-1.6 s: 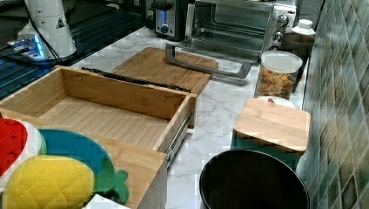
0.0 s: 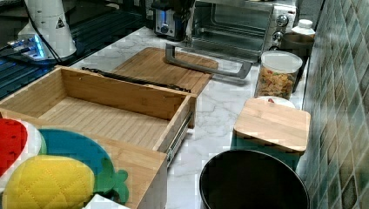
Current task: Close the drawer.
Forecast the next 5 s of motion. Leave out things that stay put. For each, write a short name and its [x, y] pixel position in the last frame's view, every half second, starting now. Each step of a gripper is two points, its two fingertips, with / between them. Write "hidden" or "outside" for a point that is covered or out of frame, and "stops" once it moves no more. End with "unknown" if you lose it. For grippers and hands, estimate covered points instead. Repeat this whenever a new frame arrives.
wooden drawer with black handle: [101, 114] [101, 114] [101, 114] [101, 114] [101, 114] [92, 124] [83, 133] [68, 148] [45, 171] [42, 174] [42, 174]
black robot gripper: [178, 39]/[180, 38] [164, 52]/[166, 51] [154, 62]/[156, 61] [149, 69]/[151, 68] [144, 76]/[146, 75] [135, 86]/[138, 85] [127, 96]/[130, 95] [114, 110]/[117, 108] [94, 129]/[98, 127] [91, 133]/[95, 131] [91, 133]/[95, 131]

